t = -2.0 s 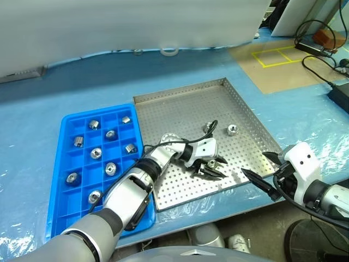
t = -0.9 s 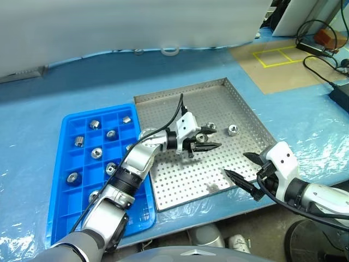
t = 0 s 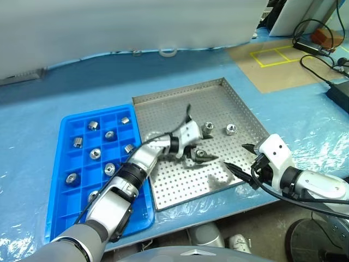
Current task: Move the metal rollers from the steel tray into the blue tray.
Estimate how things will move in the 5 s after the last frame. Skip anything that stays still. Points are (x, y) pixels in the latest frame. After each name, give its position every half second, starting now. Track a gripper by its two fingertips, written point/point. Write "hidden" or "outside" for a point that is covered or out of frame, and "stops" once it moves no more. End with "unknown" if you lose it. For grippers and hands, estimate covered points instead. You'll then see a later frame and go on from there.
metal roller: (200, 155) (205, 158) (221, 161) (233, 163) (234, 162) (233, 162) (232, 164) (233, 164) (235, 160) (210, 145) (185, 142)
metal roller: (208, 128) (216, 130) (235, 136) (246, 139) (244, 139) hidden (246, 140) (246, 140) (245, 140) hidden hidden
metal roller: (231, 129) hidden (260, 142) (271, 148) (271, 148) hidden hidden (273, 150) (272, 149) hidden hidden
left gripper: (219, 157)/(213, 137) (191, 155)/(185, 136) (179, 152)/(173, 133) (178, 148)/(171, 130) (181, 147)/(174, 128) (183, 147)/(176, 128) (182, 148)/(175, 129) (183, 149)/(176, 130) (179, 151)/(172, 132) (158, 140)/(148, 122) (135, 136)/(121, 121)
right gripper: (224, 162)/(242, 145) (210, 157)/(224, 140) (205, 160)/(217, 142) (208, 159)/(217, 145) (215, 148)/(218, 143) (220, 144)/(225, 137) (223, 162)/(233, 146) (222, 168)/(233, 152) (223, 164)/(231, 152) (199, 148)/(203, 137) (175, 149)/(175, 136)

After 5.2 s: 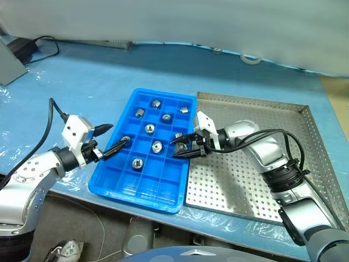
metal roller: (181, 148) hidden (174, 171) (166, 172) (161, 172) (162, 172) (166, 172) (173, 171) (178, 170) hidden hidden
metal roller: hidden hidden (266, 153) (255, 146) (249, 141) (248, 141) (206, 140) (172, 148) (162, 162) (154, 173) (147, 186)
left gripper: (129, 140)/(114, 126) (132, 146)/(118, 131) (148, 143)/(136, 126) (172, 138)/(162, 120) (182, 138)/(173, 120) (177, 140)/(169, 121) (149, 133)/(139, 116) (132, 139)/(118, 124) (132, 146)/(117, 131) (135, 143)/(120, 128) (137, 142)/(123, 127)
right gripper: (172, 156)/(170, 143) (167, 169)/(166, 151) (188, 148)/(193, 132) (224, 135)/(237, 124) (237, 140)/(251, 131) (235, 141)/(245, 134) (194, 144)/(198, 134) (160, 156)/(161, 144) (150, 171)/(150, 160) (142, 181)/(143, 172) (136, 181)/(139, 165)

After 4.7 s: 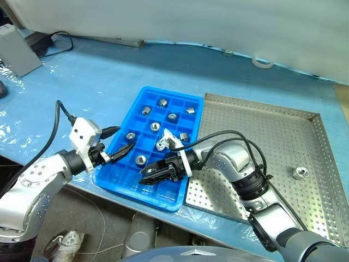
metal roller: hidden hidden (161, 171) (150, 172) (150, 172) (154, 172) (158, 170) (168, 169) (177, 168) (174, 168) (174, 167)
metal roller: (151, 174) (144, 188) (136, 192) (124, 199) (127, 198) (131, 196) (135, 194) (143, 189) (151, 185) (148, 187) (148, 185)
metal roller: (300, 173) (300, 173) hidden (256, 142) (256, 142) (235, 136) (207, 129) (180, 135) (165, 147) (138, 131) (129, 144)
left gripper: (136, 143)/(121, 128) (151, 138)/(139, 122) (186, 128)/(178, 110) (204, 135)/(199, 116) (206, 135)/(201, 116) (190, 136)/(184, 118) (172, 136)/(165, 118) (142, 144)/(132, 127) (120, 146)/(104, 130) (90, 116)/(69, 104) (92, 128)/(73, 116)
right gripper: (138, 183)/(140, 172) (161, 164)/(168, 151) (222, 123)/(239, 117) (245, 139)/(266, 139) (244, 138)/(261, 138) (219, 134)/(231, 130) (191, 130)/(198, 122) (165, 139)/(169, 129) (151, 155)/(151, 143) (123, 137)/(126, 126) (115, 151)/(118, 140)

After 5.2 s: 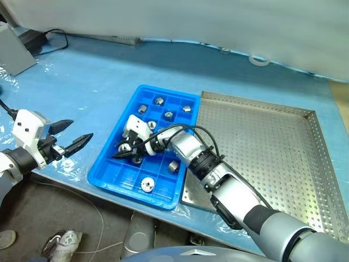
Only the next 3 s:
metal roller: (173, 166) (172, 167) (172, 167) (170, 167) (167, 167) (165, 167) (163, 168)
metal roller: (148, 185) (146, 185) (144, 184) (142, 185) (141, 186) (139, 187) (137, 189)
metal roller: (125, 150) (120, 160) (115, 165) (109, 173) (103, 177) hidden hidden
left gripper: (93, 133)/(74, 121) (95, 135)/(76, 123) (97, 134)/(78, 122) (104, 129)/(87, 116) (111, 126)/(95, 112) (141, 122)/(128, 108) (171, 119)/(160, 104)
right gripper: (112, 157)/(115, 146) (106, 170)/(109, 158) (103, 171)/(107, 159) (101, 153)/(109, 141) (101, 139)/(112, 128) (154, 123)/(167, 115) (207, 107)/(223, 102)

